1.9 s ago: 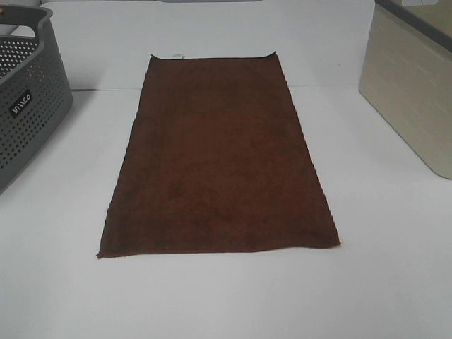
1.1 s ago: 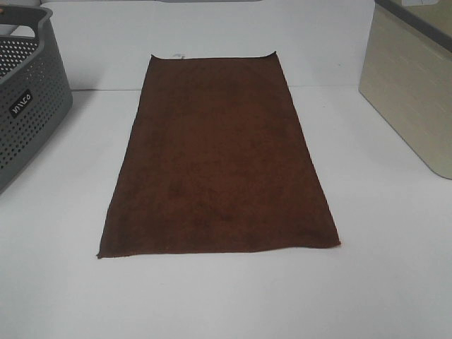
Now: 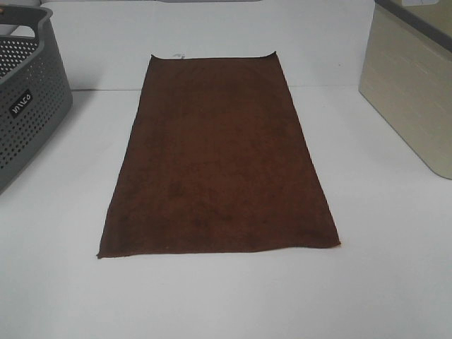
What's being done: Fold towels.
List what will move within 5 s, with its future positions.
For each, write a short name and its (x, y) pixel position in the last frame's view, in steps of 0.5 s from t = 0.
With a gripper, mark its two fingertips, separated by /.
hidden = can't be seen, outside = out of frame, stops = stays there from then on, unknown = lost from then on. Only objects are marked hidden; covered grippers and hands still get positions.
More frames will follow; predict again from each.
left gripper: outside outside outside outside outside outside outside (102, 191)/(64, 213) (114, 208)/(76, 230) (141, 208)/(105, 227) (141, 216)/(123, 226)
right gripper: outside outside outside outside outside outside outside (338, 204)/(391, 220) (315, 211)/(361, 228) (308, 212)/(349, 226) (300, 215)/(322, 223)

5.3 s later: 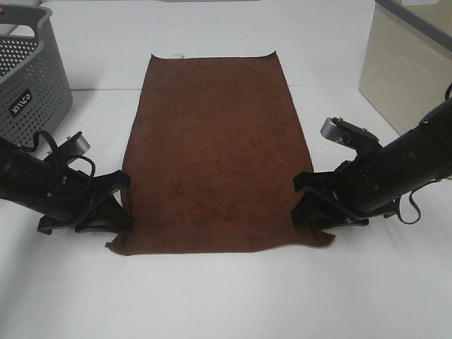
brown towel: (218, 161) (218, 162) (218, 164) (212, 178) (209, 206) (211, 184) (211, 159) (208, 142) (208, 132) (210, 138) (210, 138)
left gripper: (132, 224)/(129, 227) (133, 213)/(130, 217) (135, 202)/(131, 207) (103, 217)/(98, 225) (77, 267)/(72, 277) (88, 219)/(84, 227) (116, 136)/(113, 141) (122, 98)/(119, 102) (132, 83)/(118, 87) (144, 98)/(110, 106) (139, 130)/(96, 141)
right gripper: (294, 218)/(302, 222) (303, 216)/(309, 221) (311, 214)/(316, 220) (324, 239)/(329, 247) (338, 283)/(344, 291) (326, 219)/(330, 226) (303, 131)/(307, 136) (286, 93)/(291, 96) (273, 82)/(288, 85) (266, 98)/(299, 103) (270, 120)/(309, 128)

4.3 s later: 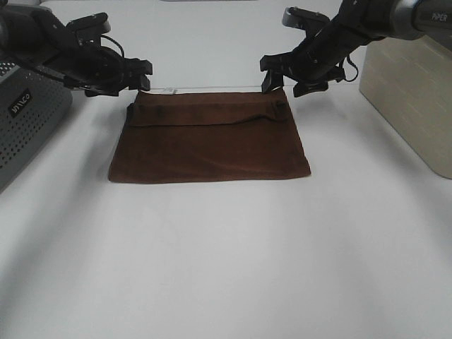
brown towel: (210, 138) (210, 138) (210, 138) (210, 138) (210, 138) (209, 139) (206, 141) (205, 164) (202, 148) (202, 145) (202, 142)
left gripper: (146, 88)/(114, 94) (141, 119)/(101, 129) (136, 151)/(87, 165) (133, 162)/(83, 177) (137, 165)/(90, 178) (135, 164)/(108, 172) (124, 176)/(118, 175) (102, 199)/(96, 199) (104, 152)/(99, 152) (114, 146)/(97, 150) (125, 139)/(94, 147)
right gripper: (264, 91)/(295, 95) (268, 113)/(305, 120) (272, 135)/(315, 145) (270, 145)/(315, 157) (265, 154)/(309, 166) (274, 159)/(301, 162) (285, 159)/(290, 157) (301, 183)/(308, 181) (297, 150)/(302, 148) (287, 137)/(306, 140) (276, 125)/(311, 132)

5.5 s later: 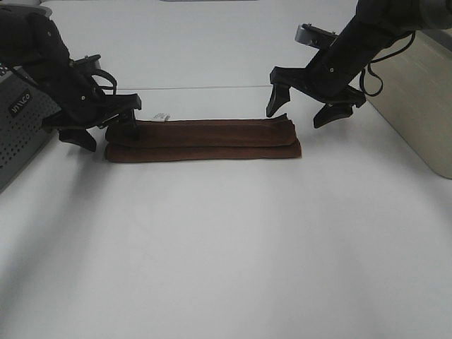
brown towel: (203, 140) (200, 141) (194, 141) (211, 138) (222, 137) (221, 141) (221, 141) (224, 141) (228, 141) stops
left gripper: (134, 137)/(95, 148) (126, 142)/(115, 144) (123, 133)/(119, 134) (187, 113)/(183, 114) (242, 92)/(226, 98) (255, 70)/(206, 91) (200, 57)/(151, 74) (170, 52)/(120, 67) (166, 61)/(115, 73) (139, 61)/(83, 64) (78, 18)/(11, 8)
right gripper: (268, 115)/(315, 125) (269, 113)/(316, 124) (271, 99)/(319, 111) (278, 86)/(330, 98) (284, 75)/(338, 88) (273, 76)/(325, 92) (218, 91)/(256, 120) (198, 105)/(230, 138) (215, 117)/(251, 143) (243, 108)/(286, 128) (286, 67)/(343, 82)

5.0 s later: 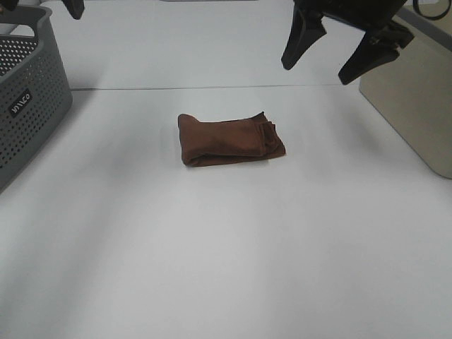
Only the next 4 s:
right gripper: (286, 67)/(343, 82) (336, 90)/(404, 102) (426, 227)/(451, 244) outside outside outside outside outside outside

